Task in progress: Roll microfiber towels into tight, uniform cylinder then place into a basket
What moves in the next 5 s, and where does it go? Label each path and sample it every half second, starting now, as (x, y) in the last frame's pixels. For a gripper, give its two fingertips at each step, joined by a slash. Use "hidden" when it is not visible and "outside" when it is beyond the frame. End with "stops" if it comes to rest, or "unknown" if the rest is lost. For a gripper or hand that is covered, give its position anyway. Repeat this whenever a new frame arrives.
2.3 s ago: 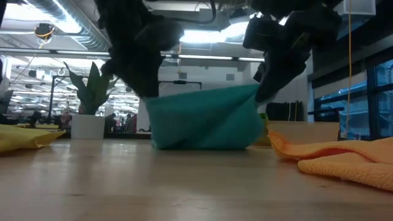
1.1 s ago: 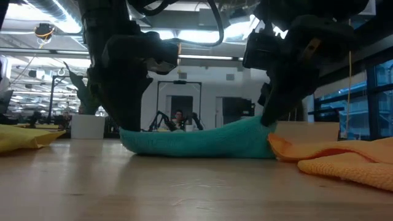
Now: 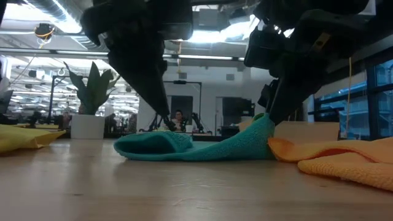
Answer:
teal microfiber towel: (198, 145) (198, 145) (198, 145) (198, 145) (199, 145) (198, 145) (194, 144) (185, 142) (172, 142) (159, 144) (157, 147)
robot's left gripper: (165, 115)/(163, 114) (172, 127)/(170, 129) (162, 133)/(158, 135) (160, 142)/(157, 145) (160, 137)/(160, 141) (157, 141)/(157, 141) (139, 139)/(139, 139) (109, 124)/(109, 124) (87, 120)/(87, 120) (66, 133)/(66, 133) (24, 148)/(40, 149)
robot's right gripper: (273, 118)/(266, 127) (268, 120)/(262, 128) (268, 120)/(262, 128) (268, 121)/(262, 128) (268, 120)/(262, 128) (268, 120)/(262, 128) (269, 123)/(264, 130) (269, 124)/(264, 130) (266, 125)/(264, 127) (264, 123)/(262, 125) (261, 121)/(260, 123)

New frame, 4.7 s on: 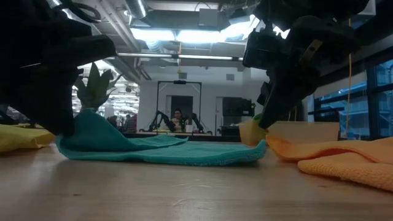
robot's left gripper: (63, 134)/(68, 134) (35, 129)/(51, 129) (66, 71)/(78, 67) (78, 65)/(79, 59) (90, 67)/(90, 61) stops
robot's right gripper: (264, 123)/(262, 125) (231, 93)/(231, 96) (197, 78)/(199, 82) (180, 94)/(184, 101) (187, 117)/(193, 123) (185, 129)/(192, 134) (180, 138)/(187, 143) (172, 127)/(172, 128) (154, 98)/(154, 99) (148, 95)/(150, 98) (146, 91)/(152, 101)

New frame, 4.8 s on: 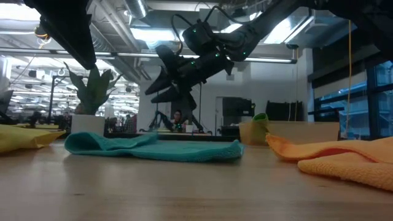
teal microfiber towel: (154, 148) (154, 148) (154, 148) (155, 148) (156, 148) (155, 148) (153, 147) (150, 146) (145, 146) (144, 147) (137, 146)
robot's left gripper: (91, 68)/(92, 63) (84, 77)/(83, 74) (68, 125)/(64, 126) (89, 136)/(86, 139) (97, 144)/(95, 146) (102, 145)/(102, 145) (107, 130)/(107, 130) (86, 126)/(86, 126) (80, 135)/(80, 135) (78, 136)/(78, 136) (67, 134)/(67, 134)
robot's right gripper: (146, 93)/(151, 100) (149, 82)/(153, 95) (175, 83)/(180, 91) (177, 69)/(182, 79) (176, 69)/(182, 78) (176, 69)/(182, 79) (192, 80)/(196, 88) (219, 85)/(214, 91) (203, 94)/(196, 99) (200, 151)/(196, 150) (201, 161)/(197, 159)

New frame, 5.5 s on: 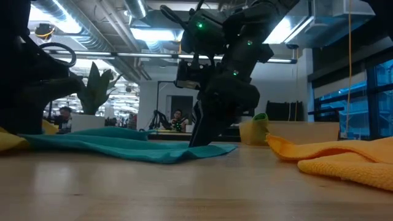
teal microfiber towel: (127, 145) (124, 145) (125, 150) (140, 152) (143, 152) stops
robot's left gripper: (34, 146)/(34, 146) (15, 149)/(24, 149) (22, 98)/(28, 99) (34, 91)/(36, 89) (36, 90)/(35, 89) (34, 90)/(32, 88) (36, 97)/(29, 97) (39, 95)/(31, 95) (39, 95)/(31, 95) (43, 94)/(36, 94) (48, 93)/(37, 93)
robot's right gripper: (202, 162)/(198, 160) (201, 162)/(199, 161) (200, 160)/(199, 159) (218, 119)/(213, 122) (228, 97)/(223, 104) (245, 84)/(231, 100) (258, 99)/(231, 116) (251, 147)/(228, 145) (262, 179)/(236, 170) (249, 177)/(247, 177) (244, 169)/(243, 169)

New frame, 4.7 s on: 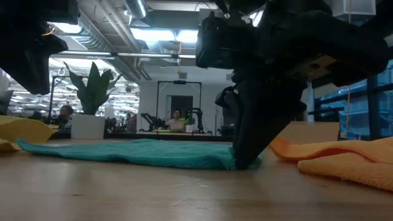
teal microfiber towel: (143, 152) (145, 152) (144, 152) (142, 152) (143, 152) (145, 149) (154, 141) (164, 138) (174, 136) (186, 133) (189, 133)
robot's left gripper: (45, 94)/(37, 94) (46, 99)/(35, 99) (25, 131)/(9, 135) (24, 149)/(8, 154) (23, 156)/(22, 156) (12, 149)/(12, 149) (28, 119)/(28, 119) (62, 119)/(62, 119) (90, 122)/(90, 122) (118, 119)/(118, 119) (125, 119)/(125, 119)
robot's right gripper: (247, 177)/(247, 176) (253, 166)/(253, 166) (245, 160)/(245, 160) (243, 159)/(243, 159) (240, 157)/(240, 157) (251, 159)/(251, 159) (266, 135)/(266, 135) (247, 122)/(247, 122) (247, 122)/(247, 122) (249, 118)/(249, 118) (246, 120)/(246, 120)

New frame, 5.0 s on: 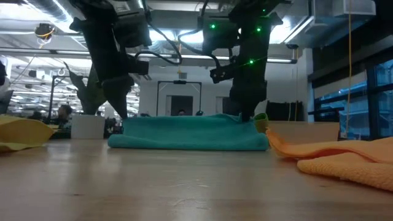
teal microfiber towel: (189, 133) (189, 135) (188, 144) (186, 144) (178, 144) (170, 144) (159, 145) (152, 146) (152, 146) (145, 148) (144, 148)
robot's left gripper: (125, 119)/(125, 119) (130, 118)/(130, 118) (132, 116)/(133, 117) (144, 120)/(144, 120) (138, 138)/(137, 139) (123, 147)/(121, 147) (117, 147)/(114, 147) (138, 129)/(135, 128) (110, 138)/(108, 139) (89, 148)/(85, 148) (91, 144)/(86, 143)
robot's right gripper: (246, 120)/(246, 120) (246, 122)/(246, 120) (245, 123)/(245, 119) (207, 117)/(210, 120) (237, 145)/(241, 145) (240, 146)/(243, 145) (219, 139)/(223, 138) (211, 130)/(215, 129) (185, 92)/(188, 99) (182, 129)/(186, 131) (187, 131)/(191, 133)

